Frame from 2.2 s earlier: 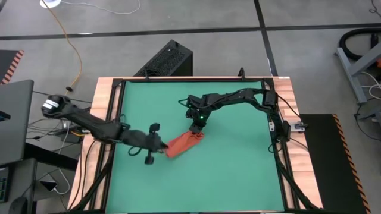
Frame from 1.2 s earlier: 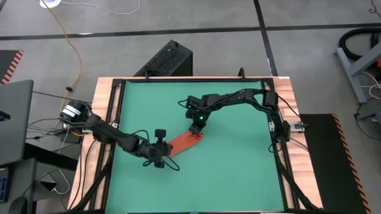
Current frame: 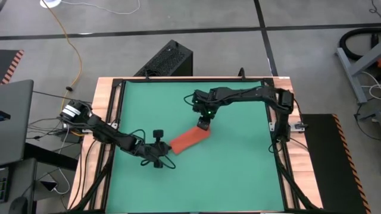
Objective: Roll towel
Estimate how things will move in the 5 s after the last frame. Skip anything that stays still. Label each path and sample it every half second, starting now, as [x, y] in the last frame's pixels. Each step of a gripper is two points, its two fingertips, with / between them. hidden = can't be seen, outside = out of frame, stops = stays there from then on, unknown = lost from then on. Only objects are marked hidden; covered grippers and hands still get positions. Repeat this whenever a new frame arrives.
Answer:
robot's left gripper: [172, 148]/[172, 148] [176, 145]/[176, 145] [181, 144]/[181, 144] [178, 144]/[178, 144] [175, 142]/[175, 142] [182, 152]/[182, 152] [177, 152]/[177, 152] [170, 148]/[170, 148] [166, 141]/[166, 141] [168, 141]/[168, 141] [171, 138]/[171, 138]
robot's right gripper: [199, 126]/[201, 123] [193, 126]/[194, 122] [194, 133]/[195, 130] [196, 132]/[198, 129] [193, 128]/[195, 125] [200, 129]/[203, 126] [204, 130]/[207, 128] [194, 131]/[197, 128] [186, 137]/[187, 133] stops

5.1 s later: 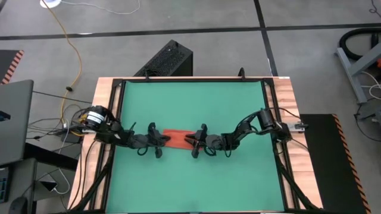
robot's left gripper: [170, 139]/[170, 139] [171, 142]/[171, 142] [148, 115]/[148, 115] [147, 119]/[147, 119] [146, 119]/[146, 119] [149, 126]/[149, 126] stops
robot's right gripper: [185, 139]/[186, 136] [184, 132]/[185, 128] [221, 123]/[221, 118] [239, 122]/[239, 118] [243, 120]/[244, 116] [241, 126]/[241, 122] stops

